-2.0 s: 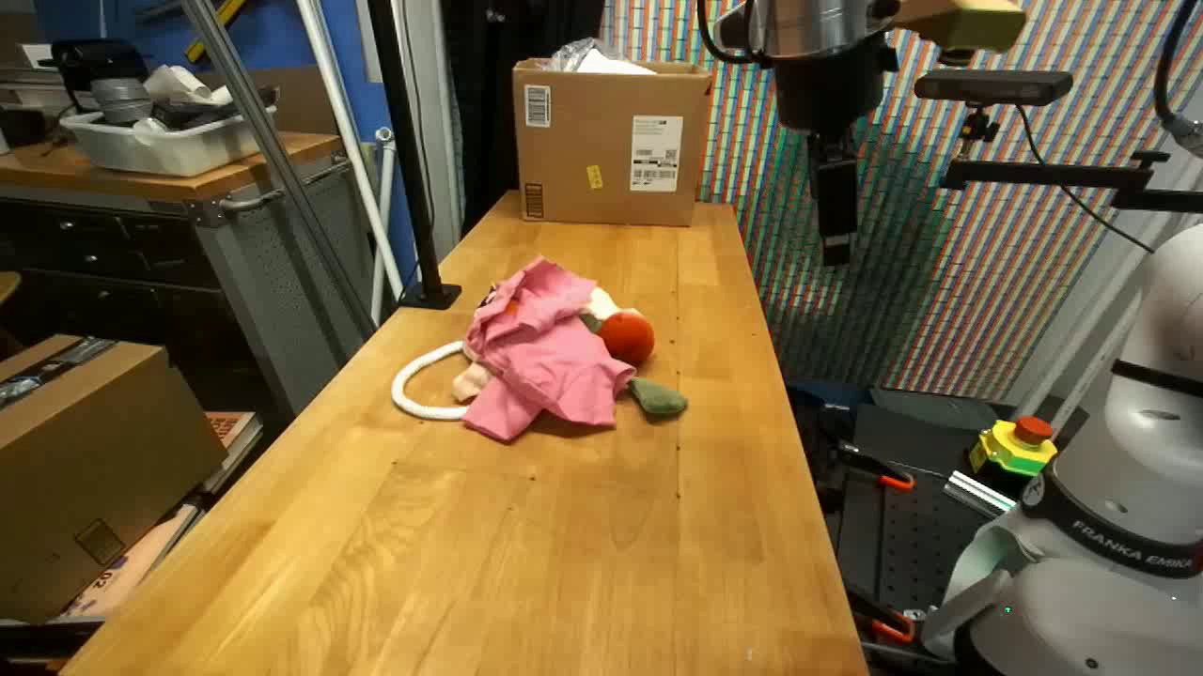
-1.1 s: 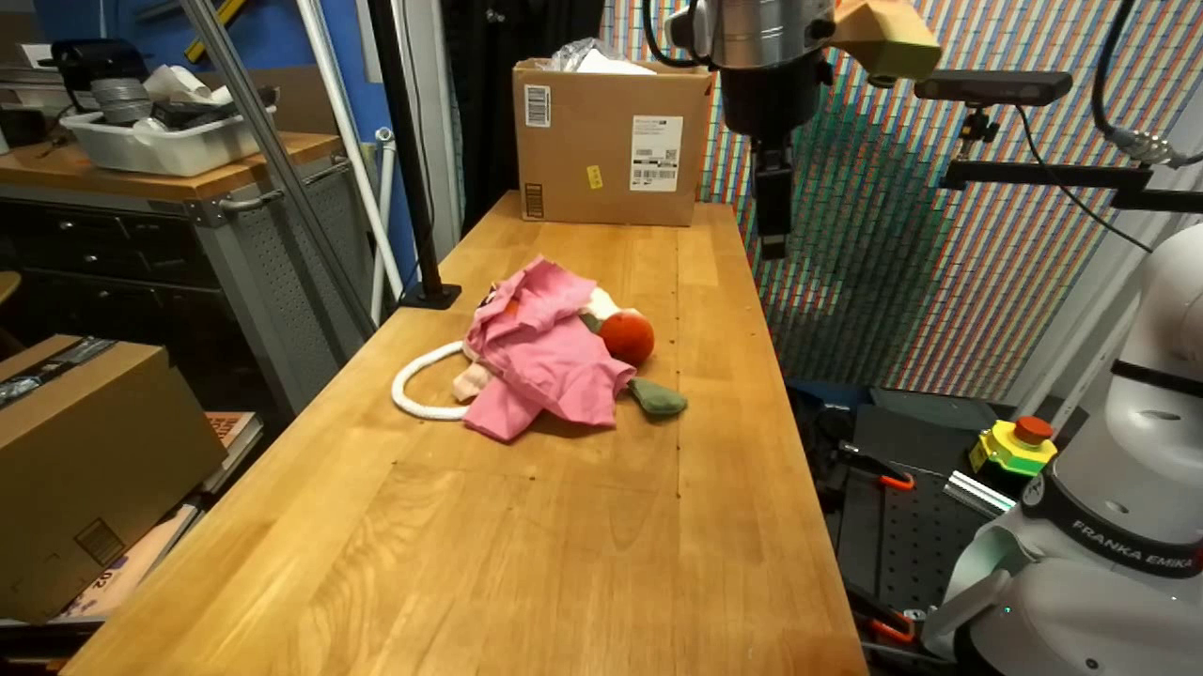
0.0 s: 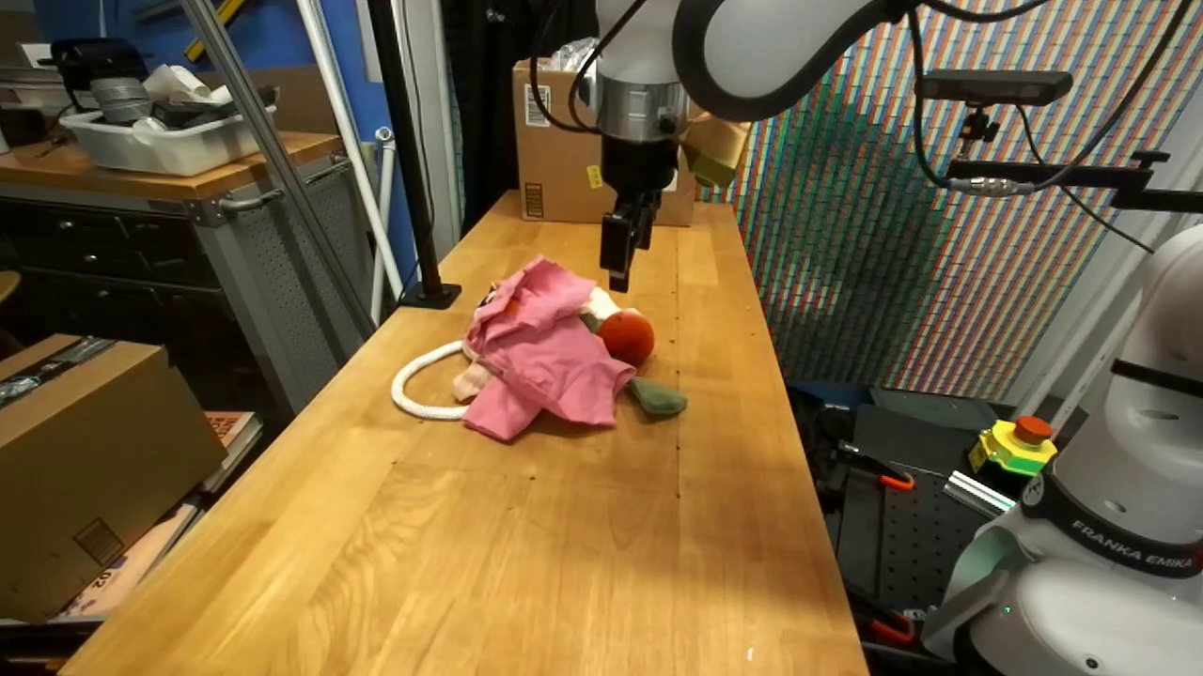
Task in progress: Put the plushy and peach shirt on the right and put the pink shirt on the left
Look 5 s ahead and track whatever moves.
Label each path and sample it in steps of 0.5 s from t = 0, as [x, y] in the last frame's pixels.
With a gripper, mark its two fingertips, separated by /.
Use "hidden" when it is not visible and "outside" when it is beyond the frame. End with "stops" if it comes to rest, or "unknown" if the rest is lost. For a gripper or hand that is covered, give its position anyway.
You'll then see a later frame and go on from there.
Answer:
red radish plush with green leaves: [632, 361] [632, 361] [632, 361] [632, 361] [633, 361] [632, 361] [632, 339] [638, 292] [652, 220] [671, 191] [698, 147]
gripper: [639, 246]/[619, 286] [634, 301]/[607, 339] [643, 301]/[611, 337] [639, 303]/[605, 337] [639, 316]/[608, 343] [627, 331]/[614, 341] [626, 318]/[618, 325] [641, 241]/[632, 247] [663, 174]/[653, 180] [683, 154]/[673, 160] [708, 107]/[702, 112]

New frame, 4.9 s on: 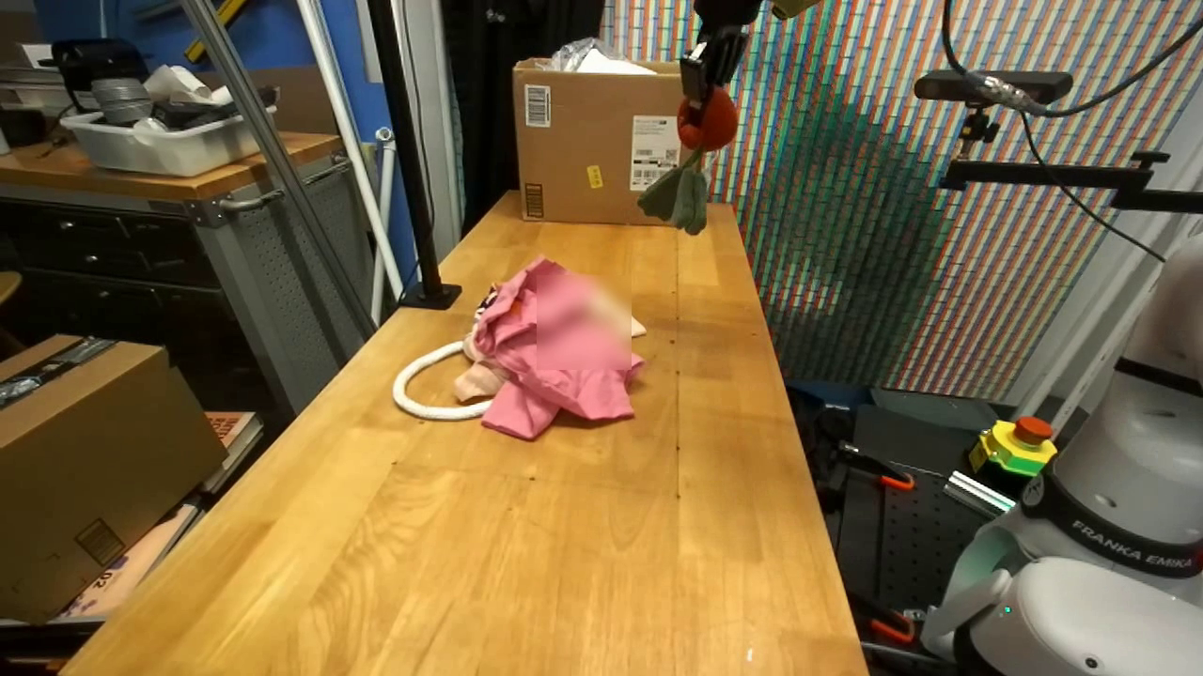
red radish plush with green leaves: [694, 156] [709, 121] [698, 124] [688, 127] [683, 129] [687, 170] [692, 211] [695, 244] stops
gripper: [702, 119]/[695, 124] [719, 87]/[714, 90] [709, 96]/[704, 99] [701, 103]/[694, 106] [696, 99]/[687, 102] [703, 86]/[674, 96] [701, 74]/[669, 84] [674, 65]/[652, 72] [632, 118]/[623, 126] [613, 231]/[616, 250] [586, 285]/[593, 315]

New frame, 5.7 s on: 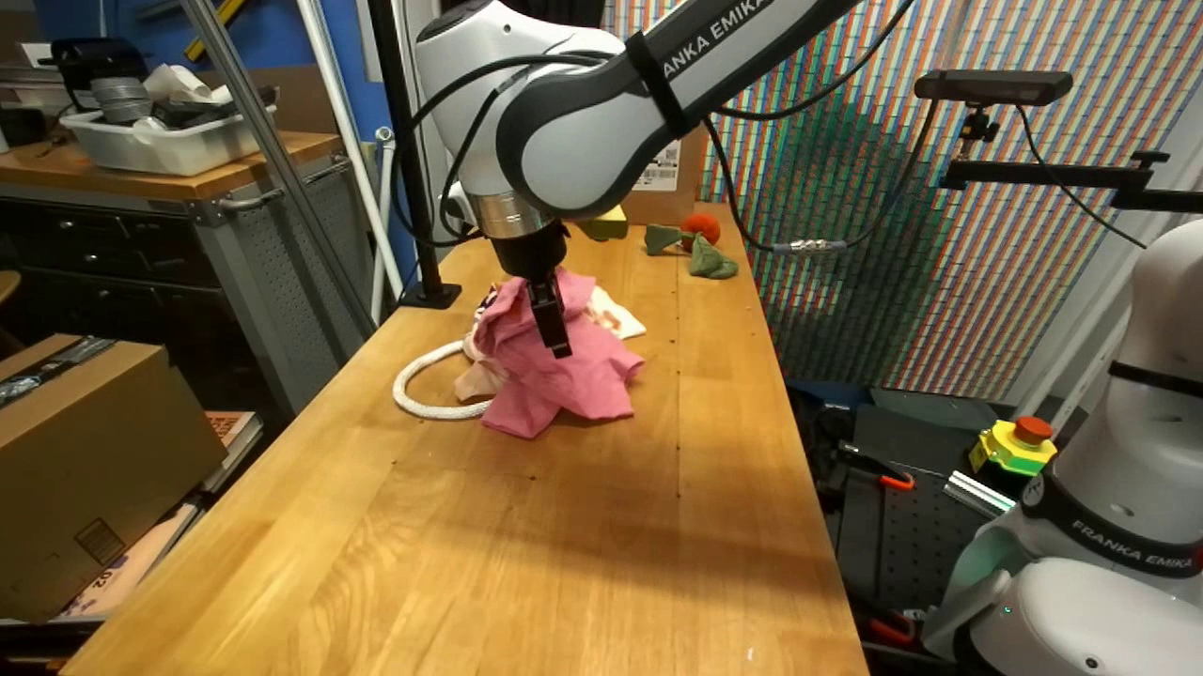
pink shirt: [551, 353] [555, 358] [559, 363] [563, 364] [567, 356] [564, 350] [566, 334] [578, 297] [592, 257] [599, 231] [607, 258]
gripper: [554, 307]/[563, 351] [560, 317]/[567, 365] [570, 322]/[574, 372] [577, 341]/[578, 366] [579, 349]/[579, 352] [584, 324]/[584, 328] [591, 290]/[590, 294] [598, 256]/[597, 259] [612, 210]/[611, 214] [626, 164]/[624, 168] [618, 190]/[616, 194]

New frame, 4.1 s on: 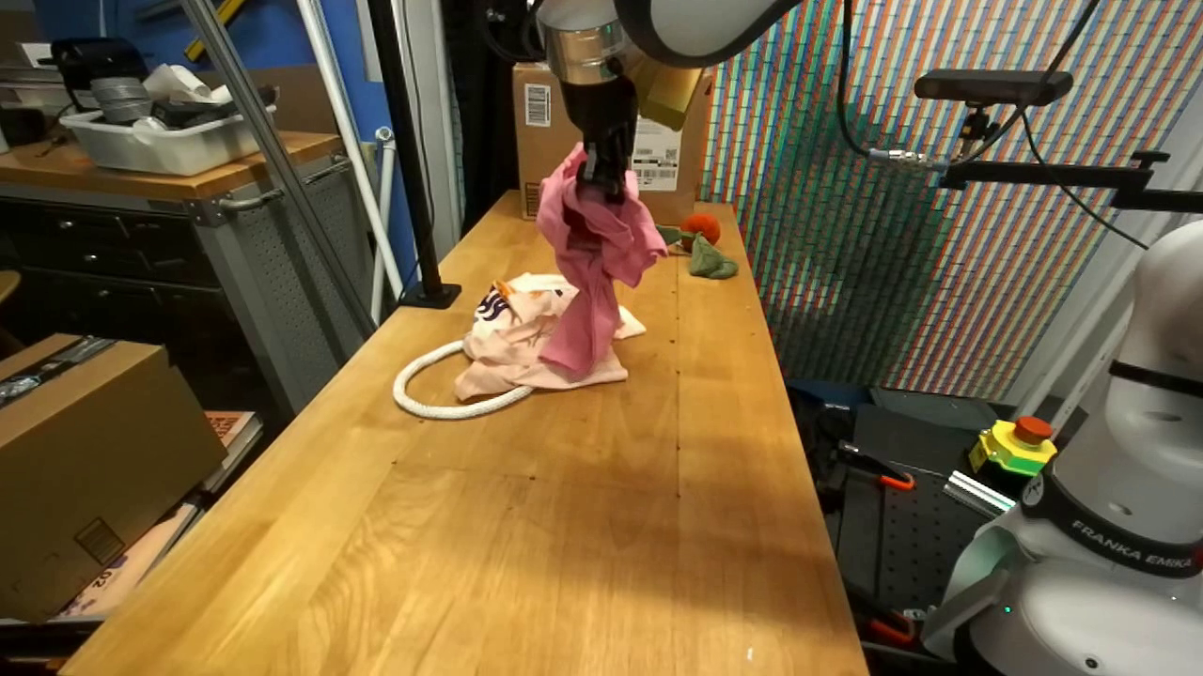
pink shirt: [596, 246] [601, 226] [610, 276] [620, 344] [630, 412] [649, 458] [661, 500] [648, 571] [632, 590] stops
gripper: [616, 194]/[615, 198] [626, 167]/[624, 170] [618, 201]/[617, 204] [647, 258]/[648, 260] [648, 350]/[650, 351] [667, 413]/[671, 413] [688, 449]/[693, 448] [724, 489]/[760, 489] [808, 439]/[902, 448] [819, 326]/[909, 347] [716, 232]/[758, 270]

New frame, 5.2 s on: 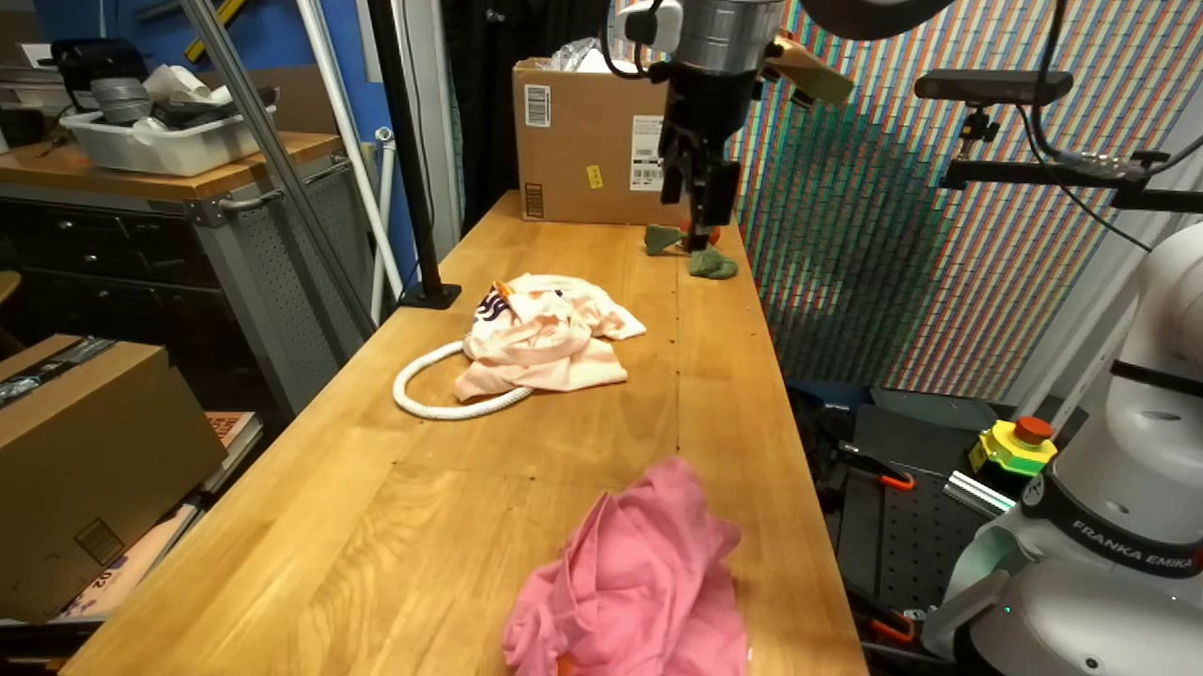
peach printed shirt: [545, 336] [545, 336] [545, 336] [545, 336] [546, 337] [550, 338] [555, 335] [555, 315] [549, 268] [548, 230] [559, 210]
gripper: [672, 204]/[698, 247] [599, 186]/[603, 235] [565, 221]/[563, 265] [552, 254]/[542, 292] [557, 288]/[547, 321] [567, 309]/[558, 340] [567, 317]/[562, 335] [557, 293]/[556, 295] [552, 238]/[551, 241] [562, 183]/[561, 186] [577, 158]/[575, 161]

